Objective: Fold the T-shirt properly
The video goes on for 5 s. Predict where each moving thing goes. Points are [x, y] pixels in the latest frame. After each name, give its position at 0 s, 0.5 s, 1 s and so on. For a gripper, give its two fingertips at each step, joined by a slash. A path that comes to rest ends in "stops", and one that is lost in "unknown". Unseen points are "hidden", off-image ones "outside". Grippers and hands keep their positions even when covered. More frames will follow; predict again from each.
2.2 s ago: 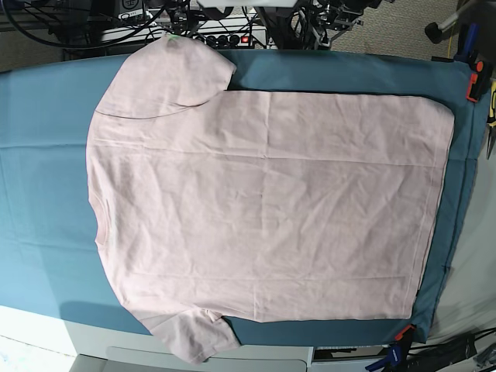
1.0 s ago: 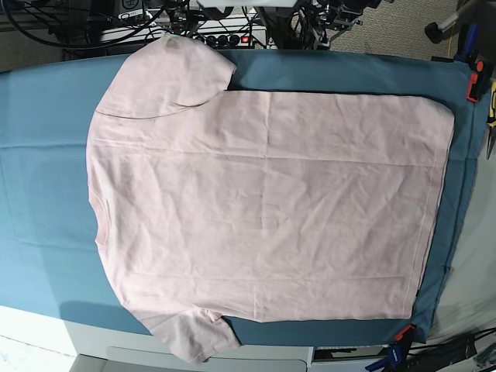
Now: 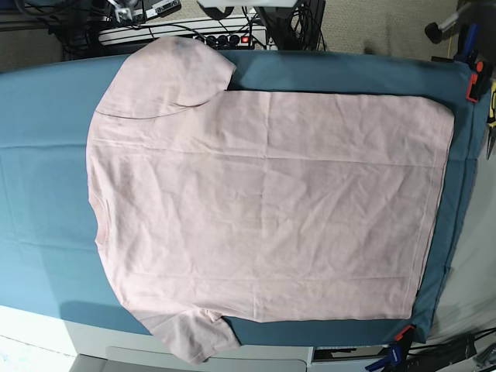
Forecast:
robot's left gripper: outside outside [423, 25]/[423, 25] [460, 74]/[460, 74] [468, 124]/[468, 124] [452, 158]/[447, 155] [452, 183]/[445, 180] [483, 183]/[477, 182] [483, 163]/[474, 162] [478, 136]/[470, 137] [453, 135]/[445, 135]
robot's right gripper: outside outside/[107, 0] [45, 56]/[40, 56] [17, 100]/[12, 99] [44, 136]/[39, 134] [92, 136]/[87, 135] [112, 130]/[99, 125] [121, 105]/[109, 100] [125, 83]/[117, 79] [125, 78]/[124, 78] [125, 79]/[124, 78]

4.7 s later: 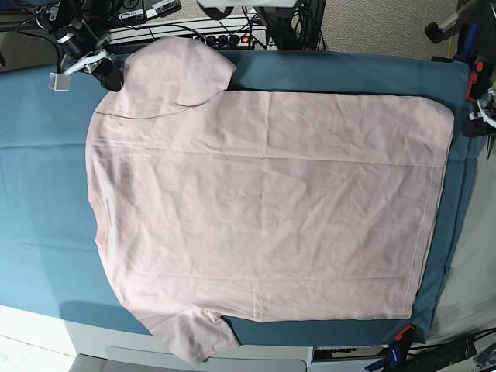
pale pink T-shirt: [254, 198] [254, 198] [254, 198] [254, 198] [254, 198] [254, 198] [255, 196] [254, 182] [253, 168] [246, 160] [245, 157]
robot's left gripper: [473, 137]/[465, 137] [453, 135]/[446, 135] [445, 122]/[435, 121] [441, 119]/[431, 117] [436, 120]/[435, 120] [436, 120]/[435, 120] [438, 116]/[437, 115] [439, 98]/[438, 97] [447, 72]/[446, 71] [432, 50]/[431, 49] [428, 38]/[427, 37]
robot's right gripper: [125, 78]/[124, 78] [125, 78]/[124, 78] [125, 79]/[125, 78] [125, 79]/[125, 78] [125, 79]/[124, 79] [127, 80]/[126, 80] [120, 66]/[120, 66] [104, 52]/[103, 52] [93, 43]/[93, 43] [98, 25]/[97, 25] [101, 15]/[101, 15]

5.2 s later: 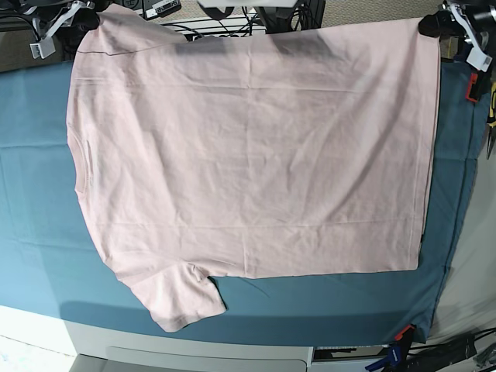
pale pink T-shirt: [244, 156] [244, 158] [240, 165] [238, 179] [238, 183] [237, 187] stops
robot's left gripper: [425, 36]/[424, 36] [429, 62]/[428, 62] [437, 107]/[436, 106] [442, 128]/[441, 127] [411, 144]/[410, 143] [425, 160]/[423, 160] [433, 162]/[432, 162] [442, 166]/[425, 163] [446, 166]/[428, 163] [457, 169]/[439, 165] [457, 174]/[439, 169]
robot's right gripper: [100, 16]/[100, 16] [102, 51]/[101, 51] [120, 97]/[119, 97] [107, 136]/[106, 136] [108, 148]/[108, 148] [105, 159]/[105, 158] [102, 166]/[101, 166] [104, 164]/[95, 163] [98, 161]/[85, 159] [76, 96]/[63, 91] [107, 82]/[96, 76]

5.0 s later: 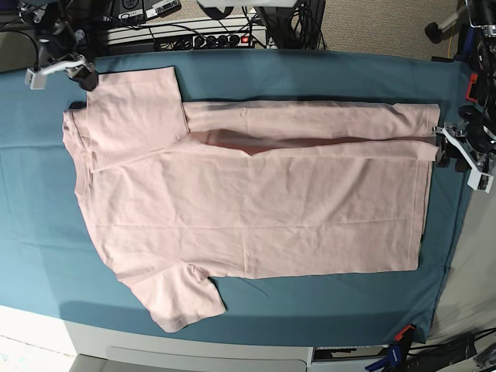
robot's left gripper: [457, 173]/[439, 168] [458, 181]/[440, 176] [458, 181]/[440, 176] [459, 180]/[441, 176] [460, 178]/[442, 174] [458, 163]/[441, 158] [443, 160]/[427, 154] [437, 147]/[420, 141] [457, 125]/[445, 126] [440, 123]/[433, 126] [434, 125]/[433, 125]
robot's right gripper: [105, 81]/[94, 75] [129, 80]/[128, 79] [130, 125]/[130, 125] [125, 187]/[125, 187] [134, 213]/[112, 212] [92, 188]/[71, 183] [60, 119]/[51, 107] [102, 129]/[97, 123] [104, 123]/[103, 122] [104, 124]/[103, 124] [102, 119]/[102, 118]

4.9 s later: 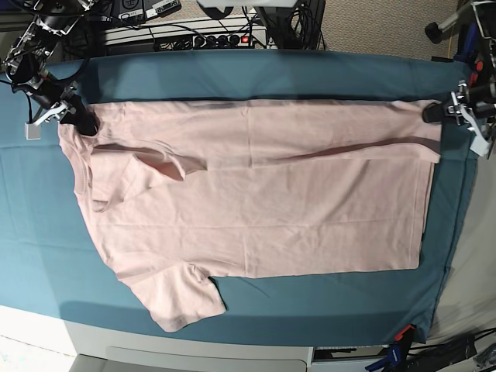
pale pink T-shirt: [241, 194] [240, 158] [230, 147] [232, 146] stops
robot's left gripper: [429, 124]/[429, 124] [442, 98]/[441, 98] [445, 89]/[439, 89] outside/[493, 144] outside outside/[488, 189] outside/[487, 189] outside/[483, 186] [435, 221]/[424, 223] [419, 229]/[409, 235] [386, 232]/[379, 236]
robot's right gripper: [103, 123]/[102, 122] [85, 80]/[84, 80] [75, 71]/[73, 71] [59, 116]/[46, 116] [53, 203]/[38, 200] [108, 247]/[92, 243] [122, 232]/[106, 230] [126, 233]/[125, 233] stops

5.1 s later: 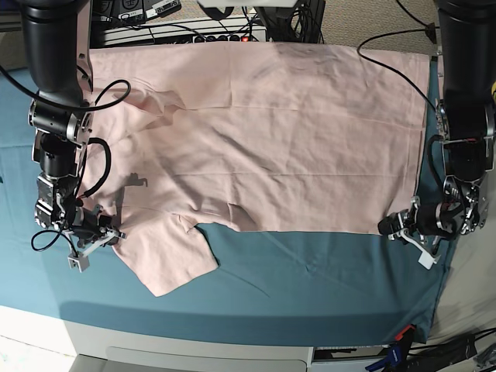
pale pink T-shirt: [233, 144] [234, 144] [234, 143] [229, 132] [231, 119] [230, 115] [230, 113] [230, 113] [233, 113] [232, 109] [234, 107]
robot's left gripper: [386, 231]/[381, 234] [400, 233]/[399, 233] [410, 229]/[410, 230] [419, 183]/[419, 183] [420, 184]/[419, 184] [409, 166]/[409, 166] [407, 169]/[407, 169] [401, 171]/[400, 171] [421, 179]/[421, 178] [414, 159]/[413, 158] [410, 142]/[409, 141]
robot's right gripper: [126, 234]/[125, 234] [126, 229]/[126, 229] [121, 231]/[120, 231] [134, 169]/[133, 170] [90, 160]/[89, 161] [94, 142]/[94, 142] [95, 143]/[95, 143] [95, 143]/[95, 143] [86, 142]/[85, 142] [86, 139]/[85, 139] [85, 111]/[84, 112]

